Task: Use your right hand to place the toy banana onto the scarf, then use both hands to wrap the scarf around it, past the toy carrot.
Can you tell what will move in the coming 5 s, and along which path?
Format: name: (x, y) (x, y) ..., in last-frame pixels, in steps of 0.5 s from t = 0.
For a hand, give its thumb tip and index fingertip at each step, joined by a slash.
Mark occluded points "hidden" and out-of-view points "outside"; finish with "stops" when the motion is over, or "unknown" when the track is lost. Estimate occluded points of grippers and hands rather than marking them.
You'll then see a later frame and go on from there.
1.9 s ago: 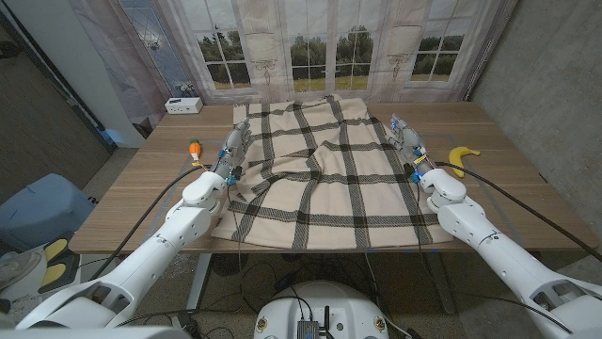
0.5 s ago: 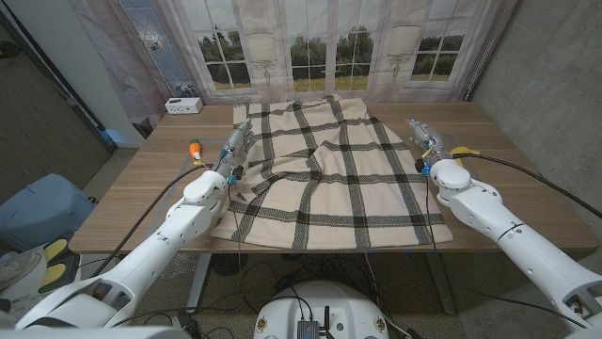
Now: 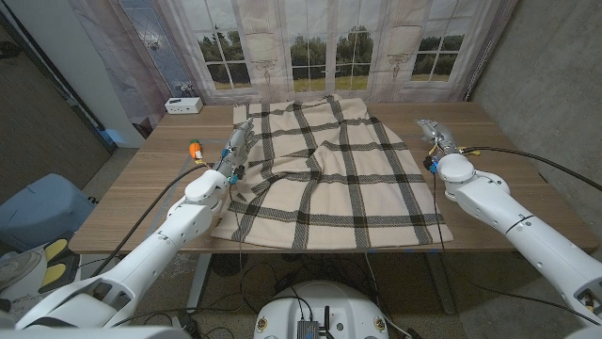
yellow toy banana: (459, 158) (459, 158) hidden hidden hidden hidden (459, 158) (459, 158) (455, 157) (445, 153) (435, 148)
right robot hand: (422, 130)/(417, 121) (432, 130)/(425, 121) (438, 136)/(434, 126) (442, 144)/(438, 133) (441, 152)/(441, 141) (439, 162)/(446, 147) (437, 171)/(451, 153) (437, 174)/(456, 157) (438, 171)/(456, 158) (434, 165)/(451, 155) (431, 159)/(446, 151)

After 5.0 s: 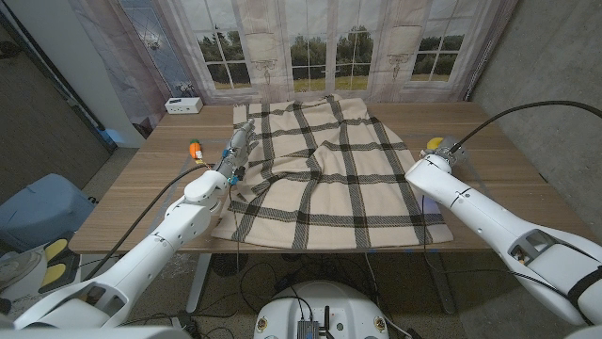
yellow toy banana: (435, 148) (421, 140) (407, 132) (393, 124) (379, 122) (366, 122) (354, 125) (342, 129) (334, 134) (329, 141) (326, 146)
right robot hand: (431, 159)/(446, 151) (418, 152)/(430, 141) (406, 145)/(415, 132) (393, 137)/(400, 122) (383, 134)/(386, 120) (372, 133)/(373, 119) (359, 136)/(360, 120) (348, 139)/(349, 123) (342, 142)/(340, 127) (339, 147)/(335, 132) (337, 152)/(328, 137)

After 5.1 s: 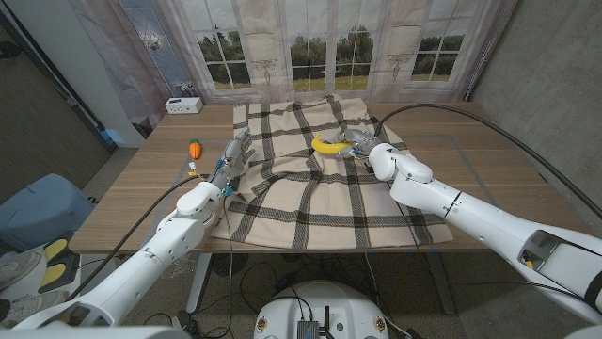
yellow toy banana: (327, 147) (333, 153) (334, 154) (334, 154) (334, 154) (334, 154) (334, 154) (334, 154) (335, 156) (340, 161) (343, 163)
left robot hand: (241, 137)/(248, 129) (246, 134)/(252, 131) (252, 136)/(260, 139) (254, 140)/(264, 150) (255, 144)/(267, 159) (262, 151)/(270, 169) (273, 177)/(264, 158) (270, 184)/(257, 158) (270, 189)/(254, 157) stops
right robot hand: (337, 153)/(326, 138) (343, 158)/(339, 143) (354, 162)/(353, 148) (362, 170)/(363, 156) (371, 179)/(373, 165) (382, 189)/(388, 174) (392, 196)/(399, 182) (392, 209)/(402, 193) (398, 217)/(407, 201) (408, 220)/(411, 202) (401, 206)/(401, 192)

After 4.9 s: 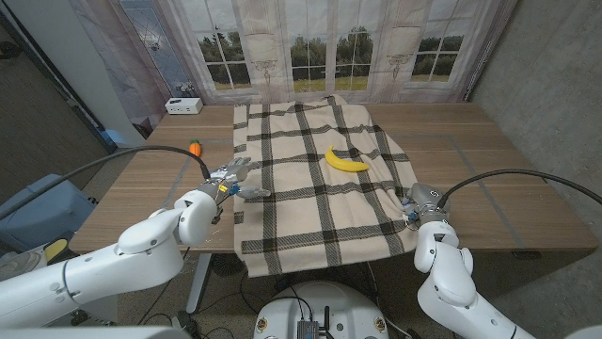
beige plaid scarf: (320, 187) (314, 183) (308, 179) (304, 176) (303, 174) (302, 173) (301, 172) stops
left robot hand: (270, 193)/(251, 159) (273, 196)/(261, 167) (275, 201)/(263, 172) (276, 208)/(271, 182) (277, 216)/(276, 191) (276, 226)/(277, 198) (273, 229)/(277, 205) (269, 225)/(274, 205) (267, 221)/(271, 202) (277, 223)/(267, 203) (286, 222)/(267, 198)
right robot hand: (405, 213)/(406, 198) (384, 179)/(382, 168) (368, 159)/(369, 148) (364, 144)/(365, 132) (363, 138)/(366, 126) (362, 133)/(367, 122) (361, 130)/(366, 118) (359, 126)/(364, 115) (358, 124)/(363, 112) (356, 121)/(360, 110) (354, 119)/(359, 108)

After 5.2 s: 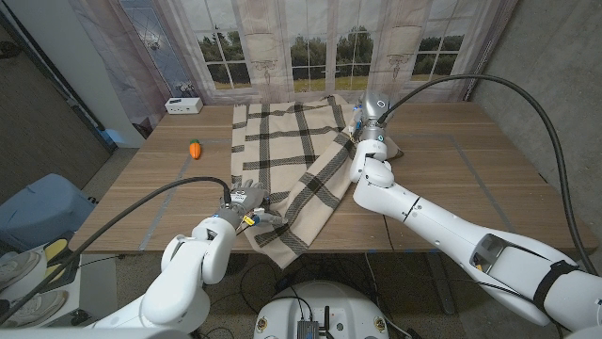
beige plaid scarf: (299, 169) (299, 168) (298, 167) (298, 165) (298, 161) (300, 155) (306, 146) (312, 141) (315, 138) (316, 135) (315, 132)
left robot hand: (287, 220)/(267, 193) (285, 218)/(269, 194) (282, 216)/(270, 195) (275, 212)/(266, 190) (265, 208)/(257, 179) (258, 201)/(250, 166) (255, 187)/(243, 146) (251, 165)/(238, 126) (249, 144)/(233, 107) (247, 126)/(233, 92) (246, 110)/(235, 80)
right robot hand: (354, 118)/(358, 106) (356, 116)/(360, 105) (358, 115)/(362, 103) (362, 116)/(366, 105) (369, 119)/(373, 109) (381, 123)/(384, 113) (398, 125)/(401, 116) (407, 120)/(409, 112) (407, 112)/(409, 104) (402, 105)/(405, 97) (396, 101)/(400, 92)

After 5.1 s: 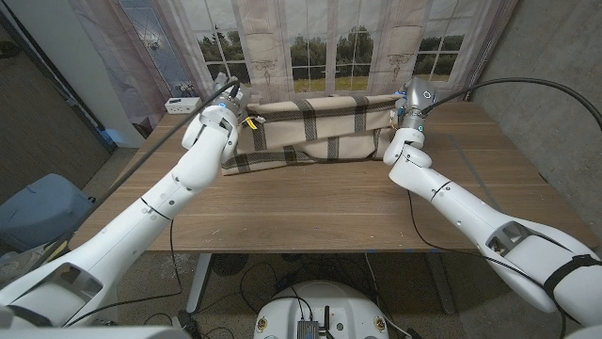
beige plaid scarf: (314, 132) (311, 131) (307, 130) (302, 131) (298, 133) stops
left robot hand: (245, 107)/(235, 78) (246, 104)/(238, 78) (243, 104)/(234, 80) (237, 104)/(229, 83) (231, 106)/(222, 87) (228, 109)/(218, 90) (232, 115)/(222, 94) (240, 122)/(229, 102) (247, 133)/(235, 114) (255, 140)/(240, 124) (257, 144)/(242, 127)
right robot hand: (395, 100)/(399, 91) (388, 98)/(392, 90) (381, 97)/(385, 90) (374, 98)/(378, 89) (366, 102)/(372, 90) (361, 107)/(368, 93) (360, 113)/(369, 97) (360, 121)/(368, 104) (359, 131)/(364, 112) (357, 138)/(362, 120) (357, 142)/(361, 126)

